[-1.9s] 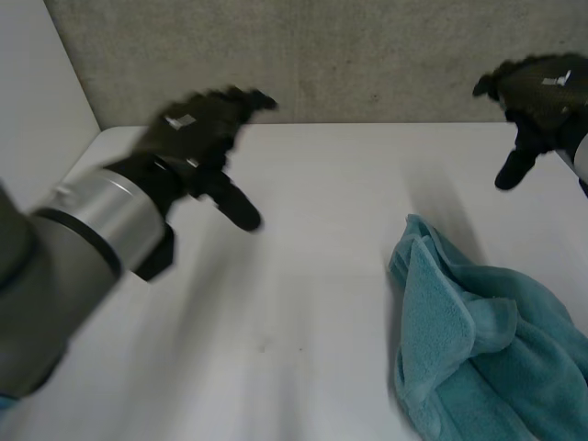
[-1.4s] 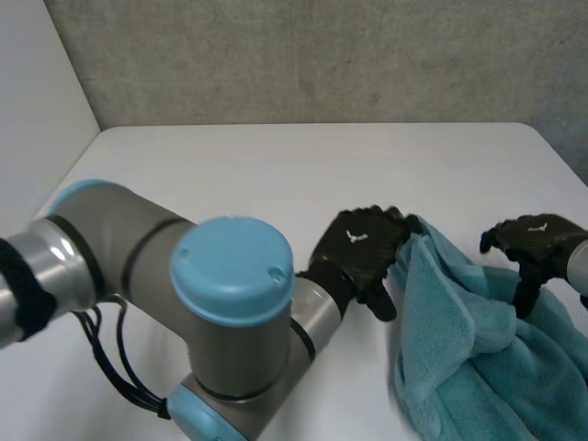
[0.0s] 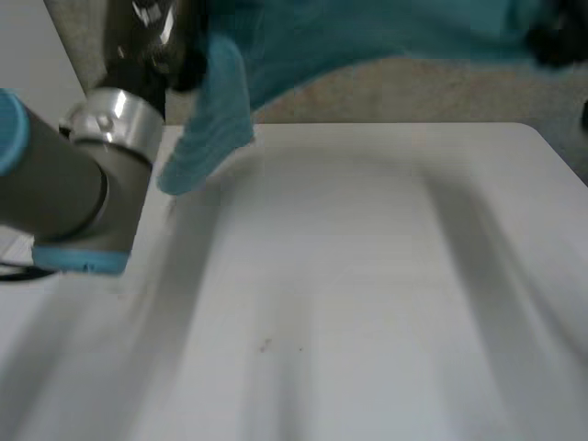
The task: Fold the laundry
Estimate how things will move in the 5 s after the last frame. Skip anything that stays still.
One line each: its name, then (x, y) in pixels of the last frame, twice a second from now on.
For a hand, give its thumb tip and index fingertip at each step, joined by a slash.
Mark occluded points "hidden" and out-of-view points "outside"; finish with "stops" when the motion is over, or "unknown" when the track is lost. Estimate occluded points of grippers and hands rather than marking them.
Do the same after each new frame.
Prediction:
teal towel: (331, 39) (319, 269) (319, 269) (319, 269) (319, 269) (319, 268) (315, 256) (314, 243) (332, 241) (313, 126) (317, 88)
left hand: (195, 77)/(206, 32) (228, 277)/(252, 219) (233, 261)/(254, 165) (242, 274)/(231, 201) (208, 252)/(194, 213) (205, 256)/(195, 222) (206, 262)/(198, 226) (214, 266)/(210, 226) (230, 248)/(227, 217) outside outside
right hand: (536, 48)/(542, 20) (478, 253)/(469, 221) (484, 220)/(470, 134) (399, 360)/(367, 279) (399, 380)/(370, 311) (400, 369)/(380, 300) (436, 308)/(418, 249) (492, 238)/(476, 194) (537, 221)/(524, 190) outside outside

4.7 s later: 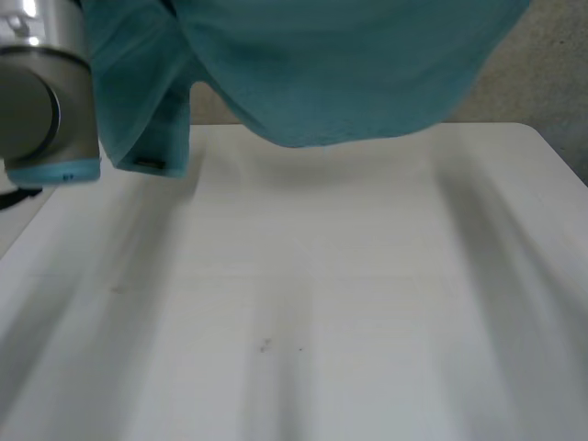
teal towel: (296, 48) (332, 114) (367, 181) (336, 215) (315, 202) (304, 123) (300, 104) (311, 169) (322, 235) (328, 274) (328, 274)
left hand: outside outside (153, 246)/(148, 220) (92, 207)/(92, 180) (65, 148)/(67, 120) (78, 105)/(76, 76) (83, 136)/(84, 103) (107, 172)/(113, 135) (130, 208)/(143, 167) (139, 235)/(158, 190) (134, 238)/(155, 192)
right hand: outside outside (570, 87)/(560, 55) (578, 157)/(565, 133) (577, 144)/(565, 121) (561, 82)/(552, 54) (546, 132)/(535, 99) (540, 180)/(528, 139) (535, 228)/(521, 179) (514, 292)/(491, 232) (487, 339)/(456, 282)

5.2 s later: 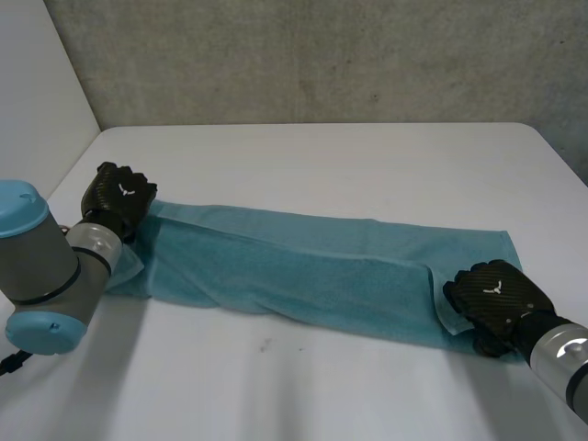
teal towel: (328, 274) (341, 249) (335, 245) (334, 247) (333, 248) (332, 249) (330, 248) stops
left hand: (133, 237)/(154, 190) (154, 194)/(171, 152) (174, 195)/(195, 152) (165, 209)/(191, 159) (157, 223)/(187, 167) (148, 231)/(179, 171) (129, 192)/(151, 133) (176, 234)/(203, 166) (173, 220)/(195, 156) (140, 201)/(155, 134) (124, 202)/(135, 136)
right hand: (481, 347)/(450, 296) (537, 237)/(527, 208) (537, 227)/(537, 165) (530, 231)/(530, 167) (523, 234)/(523, 169) (514, 238)/(514, 169) (511, 241)/(510, 170) (509, 243)/(507, 171) (510, 246)/(506, 173) (508, 249)/(504, 175) (507, 250)/(502, 177)

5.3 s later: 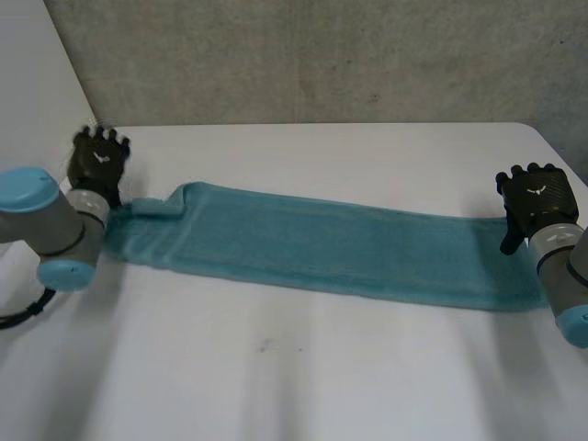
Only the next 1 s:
left hand: (117, 205)/(127, 141) (114, 201)/(126, 130) (152, 220)/(164, 147)
right hand: (506, 251)/(501, 177) (513, 251)/(506, 176) (513, 293)/(498, 232)

